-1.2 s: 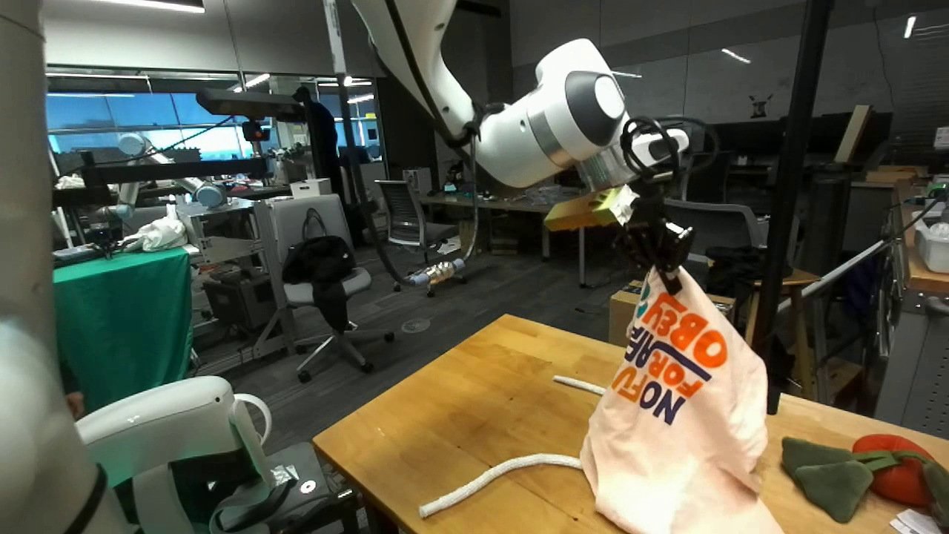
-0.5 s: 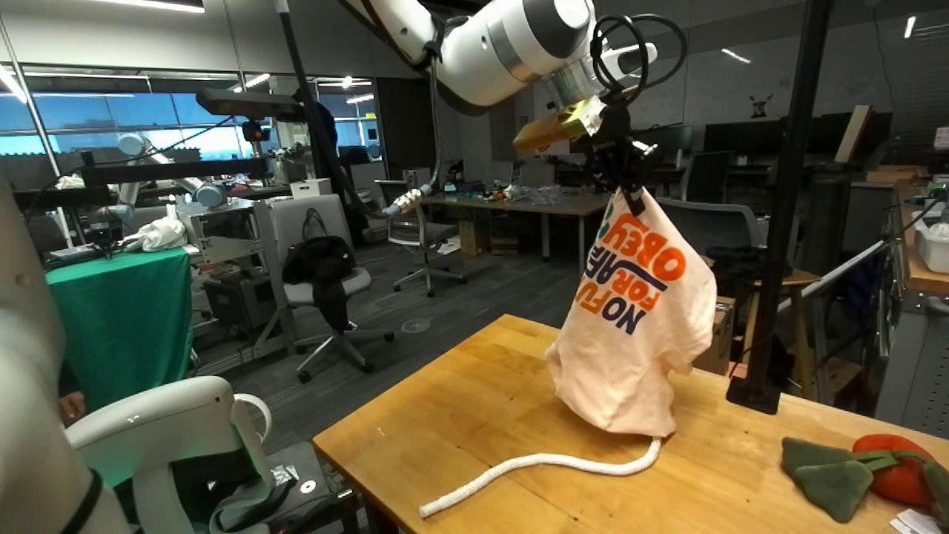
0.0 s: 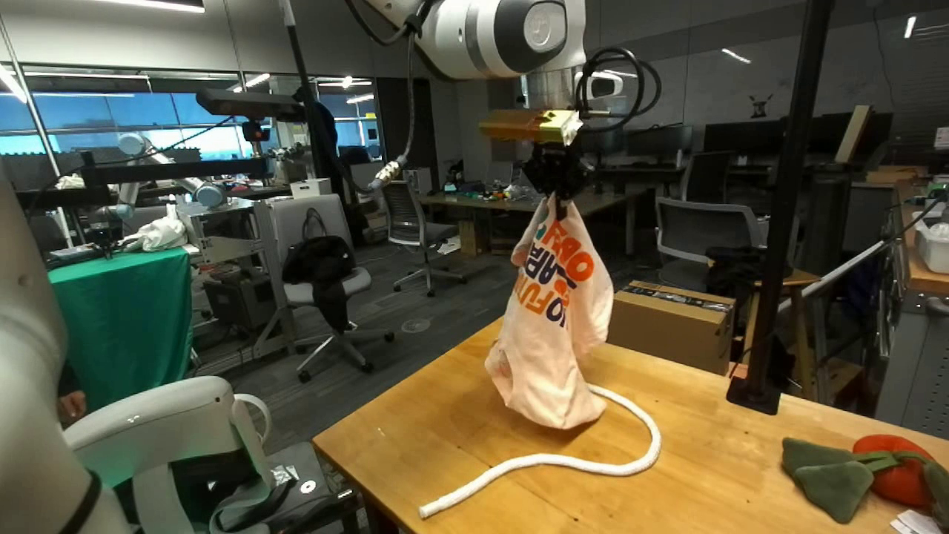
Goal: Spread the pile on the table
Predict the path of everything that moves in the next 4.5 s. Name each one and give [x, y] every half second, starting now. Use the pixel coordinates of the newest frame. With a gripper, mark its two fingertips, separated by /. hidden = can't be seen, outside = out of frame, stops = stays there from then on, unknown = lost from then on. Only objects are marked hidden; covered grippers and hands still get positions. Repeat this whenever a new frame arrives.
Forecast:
peach printed T-shirt: [550, 319] [519, 340] [498, 347] [479, 350] [461, 353] [459, 362] [459, 372] [460, 381] stops
gripper: [564, 218]/[562, 217] [519, 245]/[518, 244] [480, 250]/[479, 249] [458, 254]/[457, 253] [454, 274]/[453, 273] [465, 279]/[446, 260] [496, 295]/[461, 266] [547, 328]/[505, 307] [597, 341]/[546, 325] [653, 313]/[584, 303]

